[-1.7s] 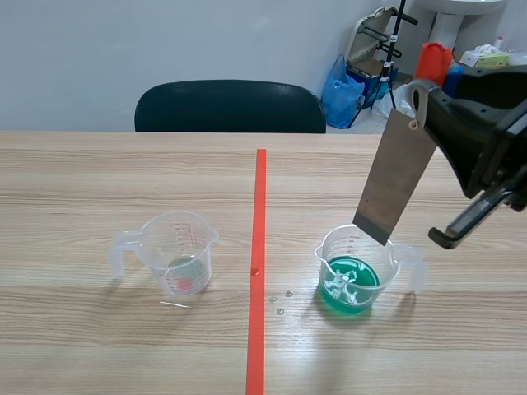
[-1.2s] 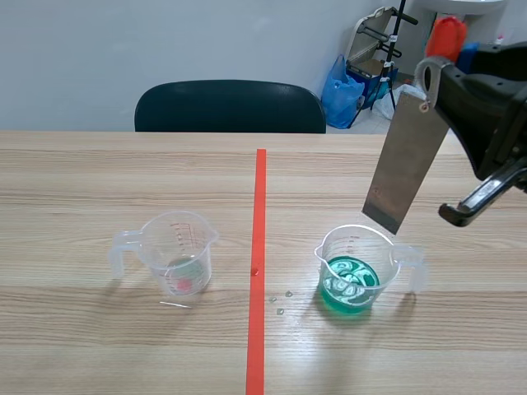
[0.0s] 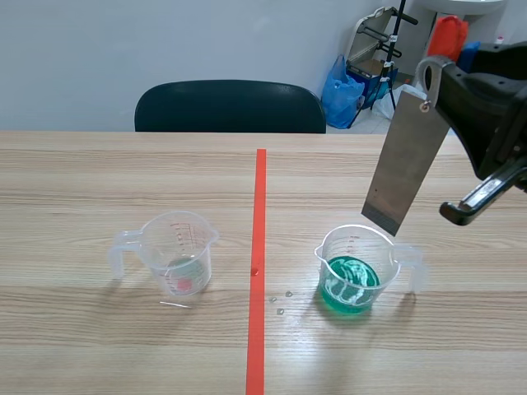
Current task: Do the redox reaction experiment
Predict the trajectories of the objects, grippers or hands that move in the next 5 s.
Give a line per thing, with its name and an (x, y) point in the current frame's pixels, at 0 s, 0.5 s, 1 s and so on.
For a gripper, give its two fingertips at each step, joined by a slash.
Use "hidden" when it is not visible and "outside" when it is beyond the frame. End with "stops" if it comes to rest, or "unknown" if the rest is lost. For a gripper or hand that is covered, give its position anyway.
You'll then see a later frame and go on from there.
robot's left gripper: outside outside outside outside outside outside outside outside (60, 209)/(60, 209) (257, 181)/(257, 181) (329, 184)/(329, 184)

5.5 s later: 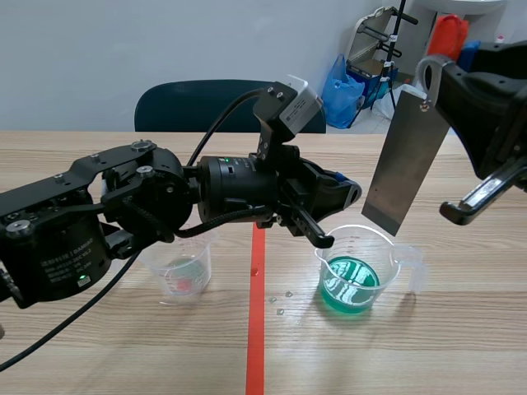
robot's left gripper: (350, 182)/(350, 182) (342, 183)/(342, 183) (144, 178)/(144, 178) outside outside outside outside stops

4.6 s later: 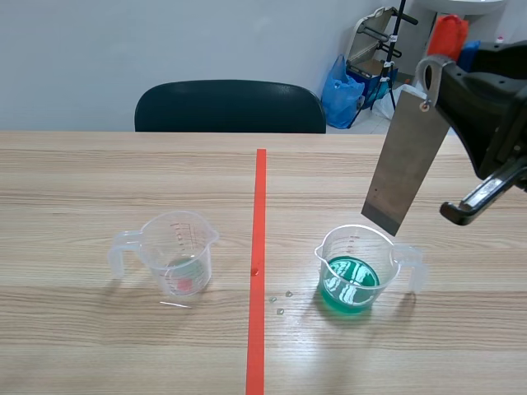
metal strip with red handle: (413, 132) (413, 132) (413, 132) (413, 132) (413, 132) (385, 116) (310, 116) (241, 120) (196, 140) (151, 159) (135, 165)
robot's right gripper: (436, 59)/(438, 58) (436, 59)/(438, 58) (436, 59)/(438, 58) (436, 59)/(438, 58) (436, 59)/(438, 58) (399, 44)/(401, 42) (291, 20)/(293, 18) (220, 53)/(221, 51) (154, 62)/(155, 60) (114, 91)/(115, 89) (110, 99)/(111, 98)

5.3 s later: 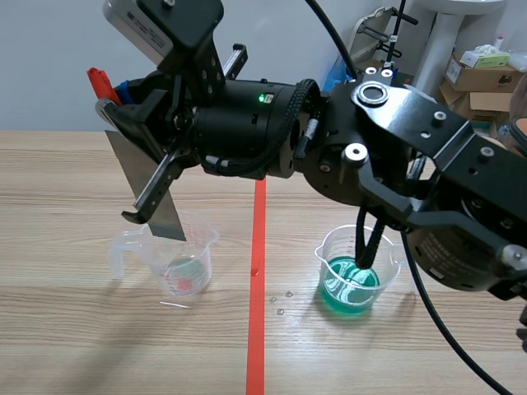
metal strip with red handle: (137, 163) (137, 164) (136, 164) (136, 165) (136, 165) (135, 164) (135, 164) (135, 163) (157, 173) (165, 191) (170, 209)
robot's right gripper: (110, 99)/(111, 98) (110, 99)/(111, 98) (110, 99)/(111, 98) (110, 99)/(111, 98) (109, 99)/(111, 97) (109, 98)/(111, 97) (109, 98)/(111, 97) (109, 98)/(110, 96) (136, 116)/(138, 114) (148, 152)/(149, 151) (154, 166)/(155, 164)

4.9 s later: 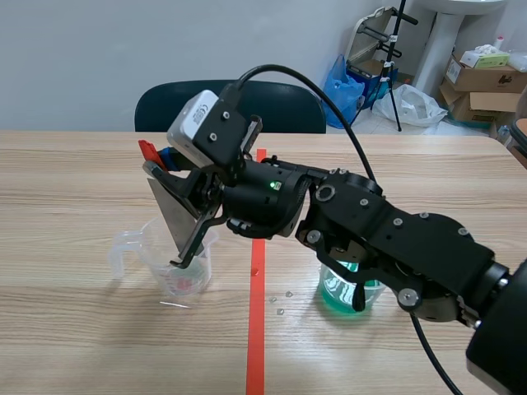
metal strip with red handle: (171, 206) (168, 217) (166, 221) (157, 237) (157, 237) (157, 237) (157, 237) (157, 237) (157, 237) (157, 237) (154, 244)
robot's right gripper: (153, 159)/(154, 158) (152, 171)/(153, 170) (148, 177)/(156, 166) (125, 209)/(172, 137) stops

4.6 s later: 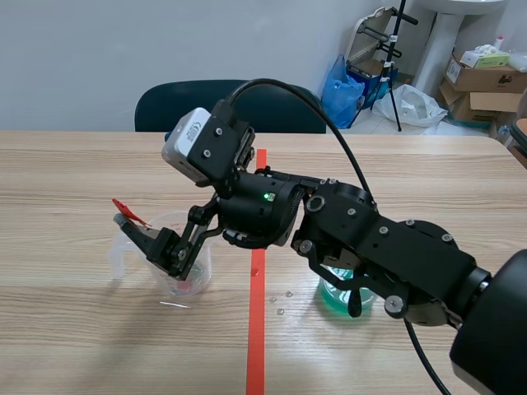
metal strip with red handle: (157, 237) (154, 245) (150, 253) (147, 262) stops
robot's left gripper: outside outside outside outside outside outside outside outside/(31, 312) outside/(36, 305) outside/(39, 286) outside/(41, 286)
robot's right gripper: (125, 209)/(172, 137) (125, 209)/(172, 137) (123, 227)/(171, 155) (103, 268)/(153, 189) (93, 270)/(151, 172) (207, 244)/(265, 168) (292, 230)/(360, 161) (355, 233)/(431, 160) (361, 251)/(436, 175) stops

